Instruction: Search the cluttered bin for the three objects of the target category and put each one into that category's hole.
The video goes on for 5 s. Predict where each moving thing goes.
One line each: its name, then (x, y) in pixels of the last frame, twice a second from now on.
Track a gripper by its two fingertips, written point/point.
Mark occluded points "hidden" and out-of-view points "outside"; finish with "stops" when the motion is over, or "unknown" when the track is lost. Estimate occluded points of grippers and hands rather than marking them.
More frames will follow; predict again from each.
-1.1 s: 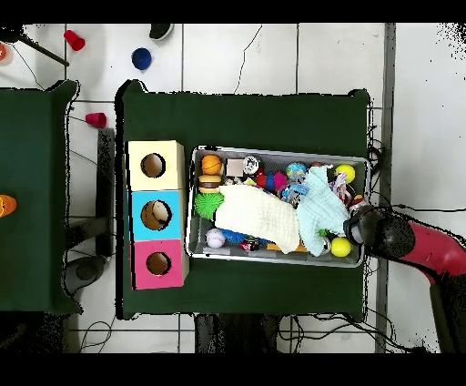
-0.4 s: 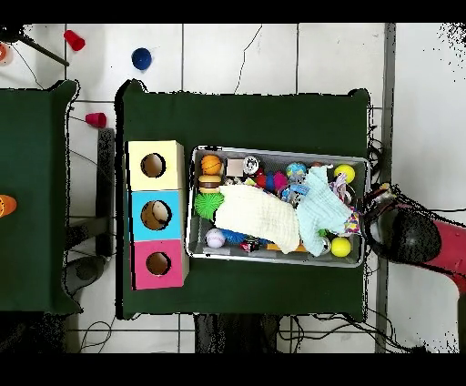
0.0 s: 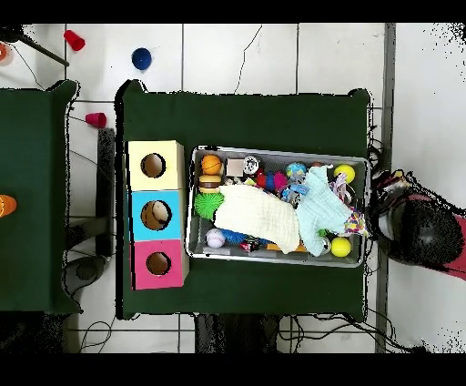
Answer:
tan toy animal: (398, 176) (358, 168) (309, 168) (270, 175) (229, 190) (197, 202) (178, 221) (168, 229) (163, 230) (160, 236) (158, 245)
robot gripper: (393, 175)/(398, 184) (353, 167)/(358, 176) (304, 165)/(308, 175) (265, 170)/(269, 179) (222, 184)/(226, 194) (191, 197)/(194, 207) (172, 216)/(175, 226) (160, 226)/(164, 235) (155, 228)/(159, 237) (152, 234)/(156, 243) (151, 243)/(154, 253)

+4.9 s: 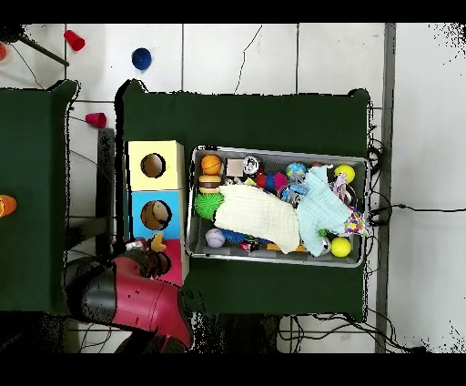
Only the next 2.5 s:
tan toy animal: (158, 243) (158, 255) (156, 266) (156, 270) (159, 266) (159, 266)
robot gripper: (151, 242)/(154, 251) (150, 253)/(153, 263) (147, 266)/(151, 275) (145, 269)/(150, 281) (143, 267)/(151, 283) (143, 267)/(151, 285)

